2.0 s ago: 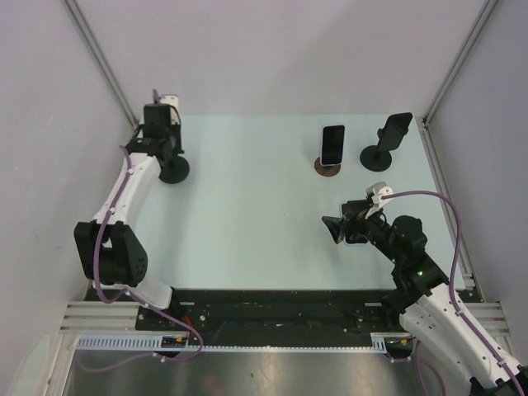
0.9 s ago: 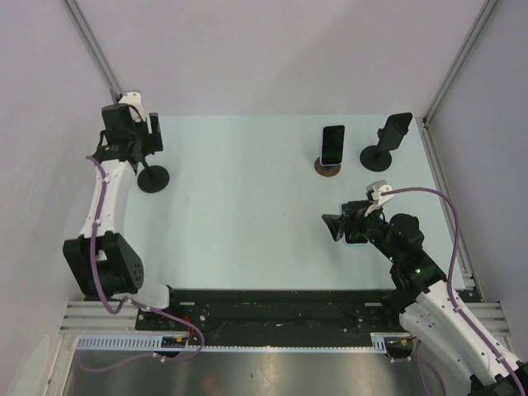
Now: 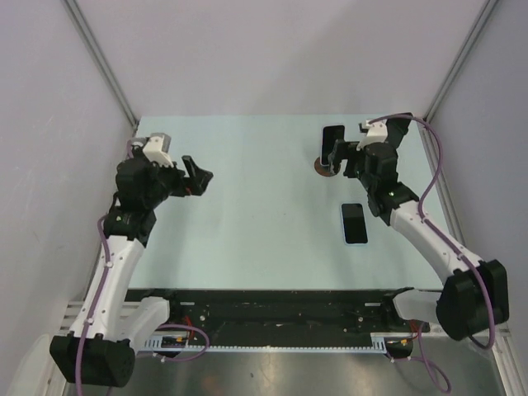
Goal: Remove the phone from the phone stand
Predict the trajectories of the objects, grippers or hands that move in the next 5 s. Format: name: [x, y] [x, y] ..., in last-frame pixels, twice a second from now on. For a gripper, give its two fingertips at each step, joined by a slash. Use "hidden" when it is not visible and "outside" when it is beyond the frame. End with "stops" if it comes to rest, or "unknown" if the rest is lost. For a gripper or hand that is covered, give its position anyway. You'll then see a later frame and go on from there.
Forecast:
phone in pale lilac case: [332, 145] [332, 145] [332, 145] [332, 145] [331, 145] [334, 146] [352, 168] [379, 215] [383, 227] [381, 226] [381, 222]
robot's left gripper: [184, 172]/[210, 173] [187, 176]/[214, 179] [190, 177]/[217, 181] [191, 178]/[217, 182] [191, 178]/[218, 182] [191, 179]/[218, 183] [192, 179]/[219, 184] [196, 180]/[223, 185] stops
robot's right gripper: [331, 156]/[359, 155] [321, 135]/[348, 133] [322, 132]/[348, 130] [319, 137]/[344, 134] [321, 139]/[341, 135] [321, 131]/[342, 127] [338, 157]/[362, 152] [376, 207]/[401, 207] [371, 219]/[394, 218] [369, 218]/[391, 215] [370, 213]/[391, 212]

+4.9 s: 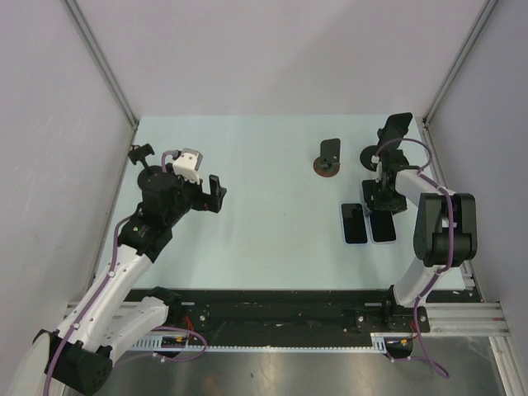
phone stand with round wooden base: [328, 158] [328, 158] [328, 158] [328, 158] [328, 158] [328, 158] [327, 158] [327, 158] [326, 157] [301, 177] [271, 202]
robot's left gripper: [197, 181]/[225, 189] [196, 180]/[225, 188] [196, 180]/[225, 188] [198, 181]/[226, 189] [199, 181]/[226, 190] [200, 182]/[227, 191] [200, 183]/[228, 191] [201, 184]/[228, 192] [200, 184]/[228, 192] [206, 185]/[233, 194] [227, 197]/[250, 204]
robot's right gripper: [369, 214]/[391, 213] [369, 214]/[390, 213] [367, 210]/[392, 210] [348, 181]/[375, 178] [323, 168]/[347, 166] [335, 167]/[346, 166] [331, 161]/[341, 160] [331, 163]/[340, 162] [332, 164]/[337, 163] [299, 176]/[305, 175] [271, 205]/[276, 202]

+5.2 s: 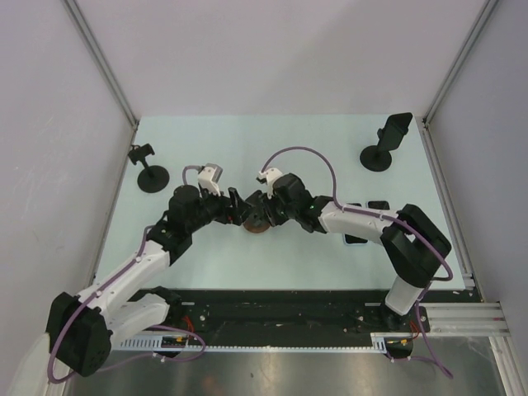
phone stand with round wooden base: [257, 214] [254, 218] [252, 219] [222, 191] [193, 163] stops
robot's left gripper: [235, 201]/[255, 206] [248, 206]/[253, 208] [253, 210]/[253, 210] [211, 163]/[211, 163] [194, 155]/[194, 155] [192, 154]/[197, 155] [179, 154]/[201, 154] [176, 150]/[201, 148] [183, 176]/[208, 179] [182, 195]/[211, 199] [183, 197]/[212, 201]
robot's right gripper: [265, 216]/[270, 212] [263, 225]/[268, 222] [262, 223]/[267, 219] [276, 219]/[297, 205] [293, 222]/[315, 209] [295, 222]/[317, 209] [302, 217]/[327, 205] [325, 198]/[353, 191] [353, 164]/[385, 167] [388, 132]/[418, 140] [387, 115]/[416, 116]

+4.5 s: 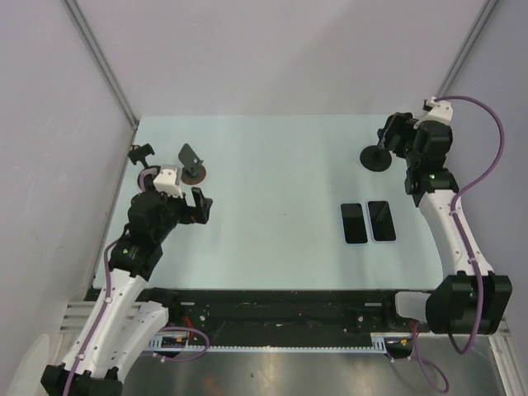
black clamp phone stand: [380, 150] [380, 150] [380, 150] [367, 153] [307, 178] [282, 210] [277, 219] stops
black phone: [395, 132] [395, 132] [395, 132] [380, 134] [317, 157] [289, 191] [287, 203] stops
robot's left gripper: [182, 195]/[211, 199] [183, 197]/[212, 201] [185, 198]/[213, 203] [185, 198]/[213, 203] [193, 199]/[219, 206] [211, 199]/[234, 212] [246, 213]/[265, 231] [253, 208]/[272, 227] [255, 208]/[275, 228] [260, 209]/[278, 228] [267, 206]/[283, 224]
robot's right gripper: [388, 132]/[418, 141] [387, 114]/[416, 116] [380, 120]/[407, 118] [372, 122]/[395, 118] [297, 148]/[316, 136] [272, 192]/[287, 174] [272, 205]/[288, 186] [272, 205]/[291, 185] [269, 204]/[290, 183] [270, 206]/[287, 188] [271, 208]/[287, 190]

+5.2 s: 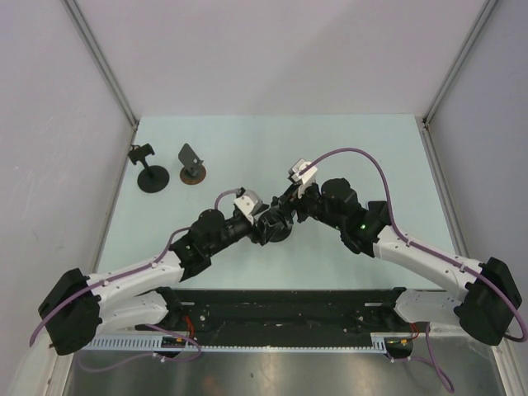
black phone: [286, 205] [293, 207] [298, 210] [304, 212] [316, 213] [327, 214] [327, 221] [321, 225] stops
robot's left gripper: [270, 206]/[283, 221] [278, 214]/[281, 218] [277, 219]/[280, 223] [274, 215]/[276, 218] [264, 203]/[281, 217] [236, 193]/[261, 210] [182, 184]/[214, 196] [183, 191]/[216, 202] [185, 192]/[218, 204] stops
robot's right gripper: [271, 208]/[287, 190] [276, 208]/[291, 190] [282, 216]/[291, 197] [281, 218]/[289, 200] [293, 207]/[305, 190] [321, 193]/[341, 187] [313, 215]/[334, 213] [307, 217]/[328, 214] stops

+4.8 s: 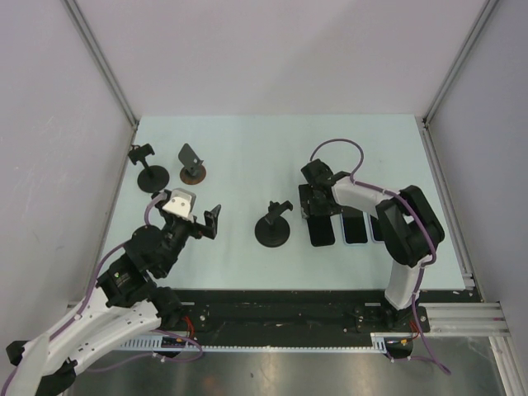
black clamp phone stand: [273, 224] [273, 224] [273, 224] [273, 224] [273, 224] [273, 224] [271, 224] [268, 224] [266, 224] [248, 209] [194, 192]
robot's left gripper: [187, 192]/[219, 204] [188, 192]/[220, 204] [192, 192]/[224, 205] [225, 204]/[253, 214] [245, 212]/[274, 219] [254, 213]/[279, 217] [253, 210]/[268, 213] [248, 210]/[262, 213] [254, 213]/[255, 213] [226, 192]/[226, 192] [167, 170]/[167, 170]
robot's right gripper: [309, 217]/[330, 214] [312, 217]/[333, 215] [315, 218]/[336, 217] [315, 211]/[342, 210] [325, 196]/[352, 195] [336, 199]/[364, 200] stops

